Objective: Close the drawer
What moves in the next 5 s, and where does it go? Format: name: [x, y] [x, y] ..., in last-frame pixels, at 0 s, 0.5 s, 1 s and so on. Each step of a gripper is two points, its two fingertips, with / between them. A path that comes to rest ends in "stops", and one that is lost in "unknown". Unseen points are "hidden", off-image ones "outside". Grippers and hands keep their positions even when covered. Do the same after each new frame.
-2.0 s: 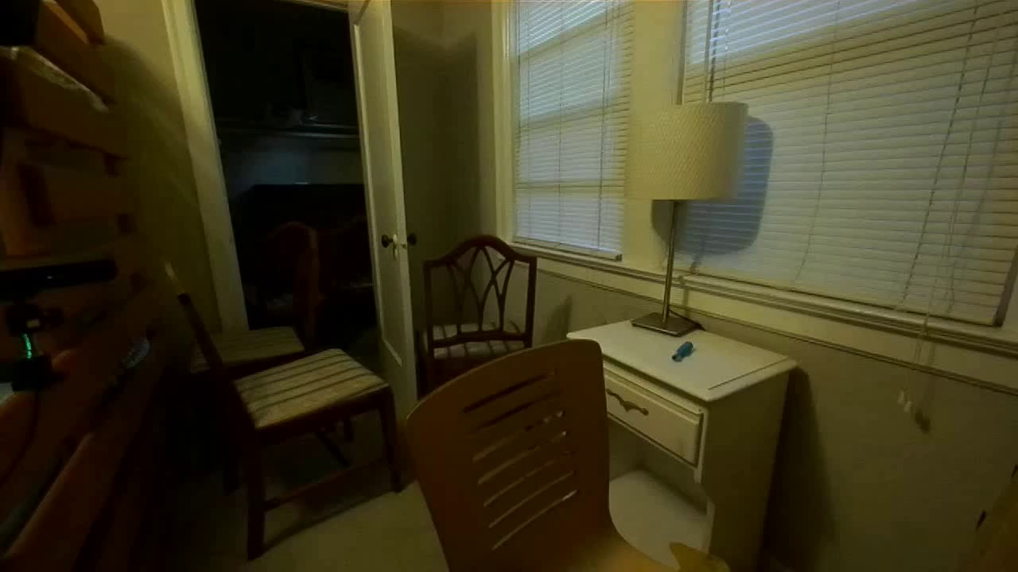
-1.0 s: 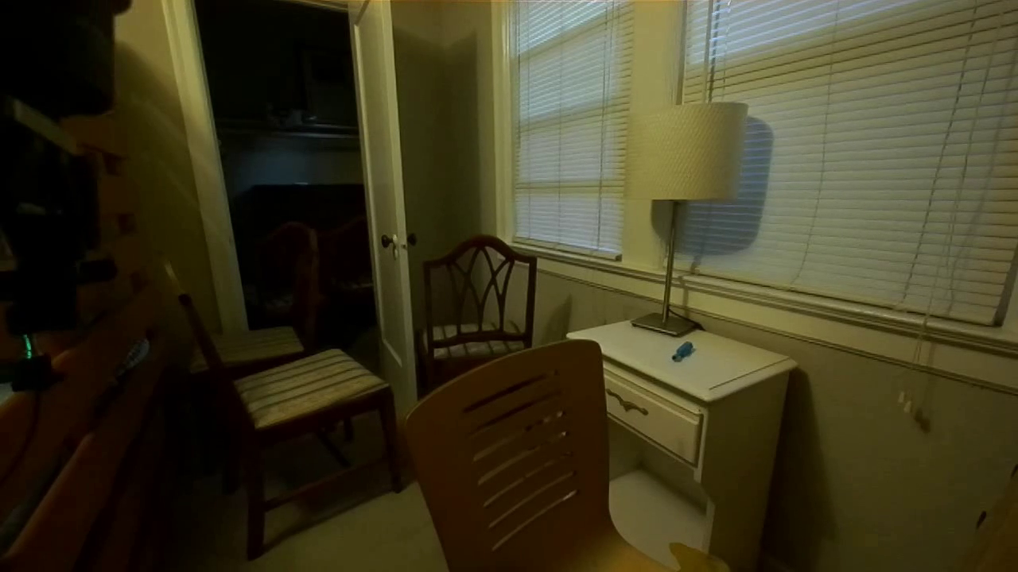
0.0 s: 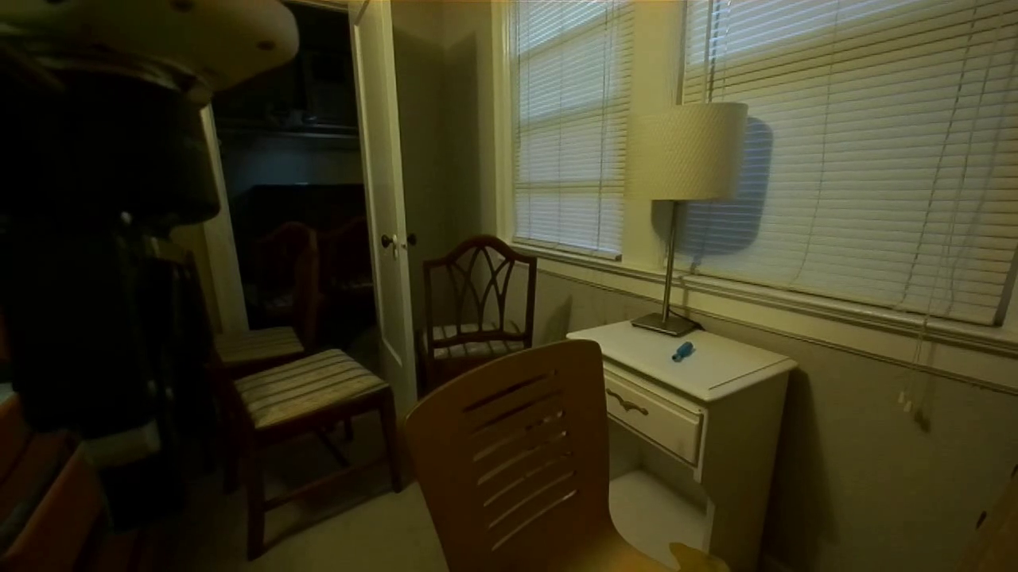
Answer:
gripper: [160, 512]/[202, 437] outside/[211, 554] outside outside outside outside outside outside outside outside outside

